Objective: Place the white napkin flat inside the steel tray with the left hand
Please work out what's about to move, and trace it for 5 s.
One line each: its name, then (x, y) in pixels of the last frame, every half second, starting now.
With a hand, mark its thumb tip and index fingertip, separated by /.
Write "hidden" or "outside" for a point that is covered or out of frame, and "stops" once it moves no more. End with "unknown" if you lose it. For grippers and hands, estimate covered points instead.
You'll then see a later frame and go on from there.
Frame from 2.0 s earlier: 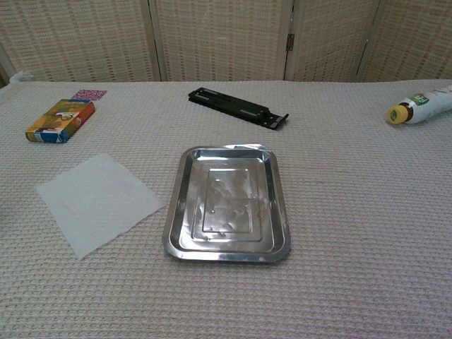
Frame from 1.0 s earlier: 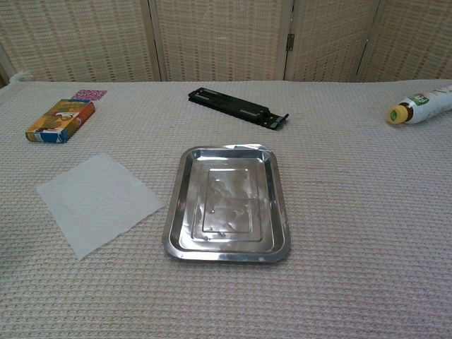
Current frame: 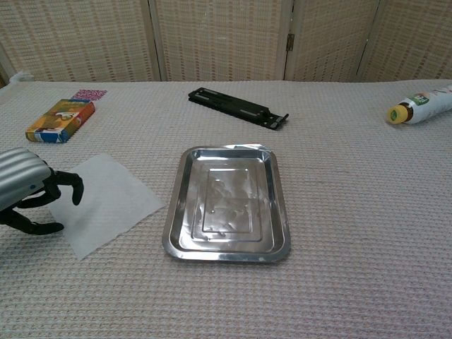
white paper napkin: (97, 202) (97, 202) (97, 202) (104, 197) (101, 190) (88, 171) (133, 158) (219, 192) (242, 210) (240, 198) (230, 198)
left robot hand: (62, 227)/(76, 203) (43, 230)/(58, 207) (56, 230)/(71, 208) (66, 218)/(77, 207) (65, 202)/(74, 194) (54, 167)/(65, 157) (95, 143)/(106, 131) (181, 174)/(195, 165) (208, 199)/(219, 194) (204, 200)/(214, 195) (190, 201)/(208, 191)

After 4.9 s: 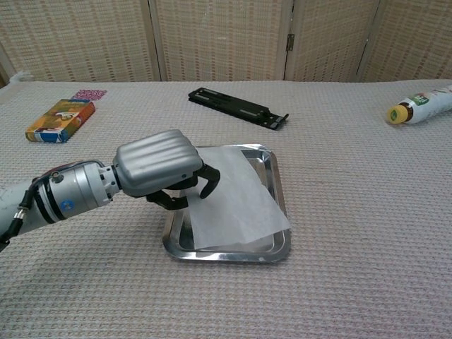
white paper napkin: (230, 198) (231, 198) (230, 201) (230, 201) (230, 201) (230, 201) (230, 201) (221, 198) (210, 196) (212, 200) (214, 202)
left robot hand: (191, 201)/(202, 197) (187, 202)/(231, 167) (166, 188)/(209, 149) (158, 167)/(199, 157) (170, 214)/(218, 206) (197, 239)/(239, 230) (191, 251)/(230, 244) (177, 244)/(213, 240) (154, 242)/(190, 238) (161, 230)/(203, 221) (167, 207)/(211, 193)

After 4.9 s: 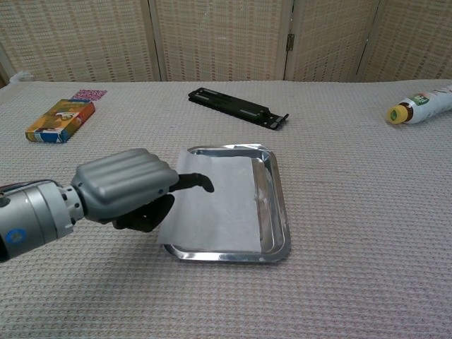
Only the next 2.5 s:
white paper napkin: (213, 202) (219, 203) (224, 204) (230, 202) stops
left robot hand: (167, 206)/(212, 191) (169, 213)/(208, 202) (173, 218)/(207, 209) (179, 211)/(213, 202) (141, 184)/(181, 168) (8, 136)/(66, 101)

